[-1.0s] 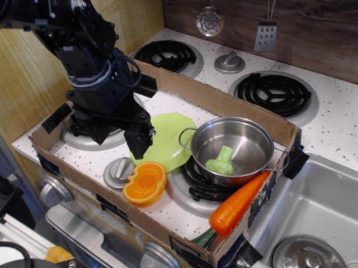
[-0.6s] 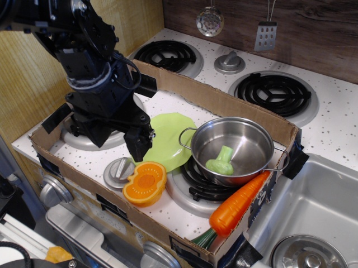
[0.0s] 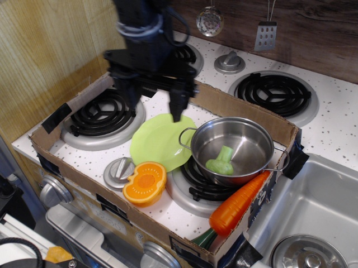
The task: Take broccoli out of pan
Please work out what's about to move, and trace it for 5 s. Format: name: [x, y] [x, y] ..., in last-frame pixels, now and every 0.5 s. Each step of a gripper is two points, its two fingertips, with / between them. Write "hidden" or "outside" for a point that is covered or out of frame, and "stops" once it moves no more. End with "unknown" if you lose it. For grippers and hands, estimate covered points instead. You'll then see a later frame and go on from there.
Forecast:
green toy broccoli: [221, 162] [221, 162] [221, 162] [220, 163] [218, 166] [222, 163] [225, 142] [166, 110] [98, 121] [93, 111] [98, 108]
steel pan with two handles: [233, 151] [233, 151] [233, 151] [231, 152] [227, 155] stops
black robot gripper: [131, 110]/[176, 121] [180, 121]/[229, 129] [202, 136]/[249, 143] [199, 157]/[247, 162] [196, 167]/[246, 173] [211, 161]/[235, 163] [215, 137]/[238, 140] [159, 102]/[180, 106] [92, 114]/[110, 118] [89, 105]/[106, 111] [92, 102]/[107, 108]

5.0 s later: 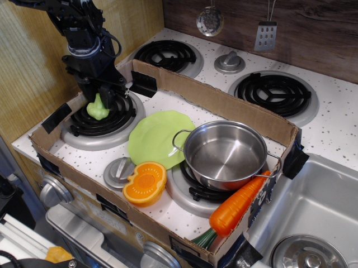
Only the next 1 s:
black robot gripper: [92, 102]/[107, 108] [88, 89]/[116, 101] [86, 68]/[119, 84]

